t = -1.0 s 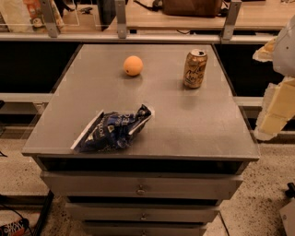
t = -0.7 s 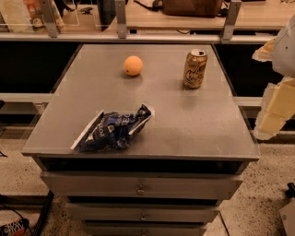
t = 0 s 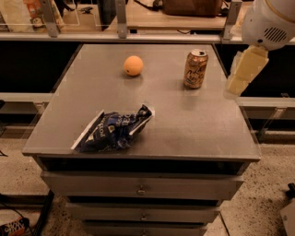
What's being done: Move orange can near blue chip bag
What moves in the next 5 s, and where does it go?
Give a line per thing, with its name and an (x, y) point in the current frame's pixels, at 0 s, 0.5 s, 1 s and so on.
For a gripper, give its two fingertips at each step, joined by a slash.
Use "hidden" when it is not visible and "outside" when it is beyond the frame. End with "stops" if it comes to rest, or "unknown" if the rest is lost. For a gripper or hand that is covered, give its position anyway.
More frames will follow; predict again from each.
orange soda can: (195, 69) (195, 69) (195, 69) (195, 69) (195, 69) (195, 69) (195, 69) (195, 69) (192, 70) (189, 68) (184, 67)
robot gripper with yellow fingers: (228, 96)/(230, 31) (219, 79)/(227, 19) (209, 77)/(223, 22) (198, 81)/(217, 32) (191, 83)/(212, 41) (189, 83)/(210, 44) (187, 83)/(206, 49) (184, 81)/(196, 53) (183, 75)/(188, 60) (180, 73)/(185, 59) (175, 72)/(180, 58)

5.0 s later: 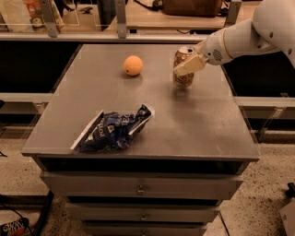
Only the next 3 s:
orange soda can: (184, 67) (176, 69) (161, 77) (150, 85) (143, 88) (149, 88) (149, 88)
robot gripper with yellow fingers: (175, 72)/(180, 58) (167, 75)/(171, 59) (153, 84)/(157, 66) (141, 92)/(146, 73) (135, 95)/(139, 75) (138, 110)/(142, 61) (138, 110)/(142, 61)

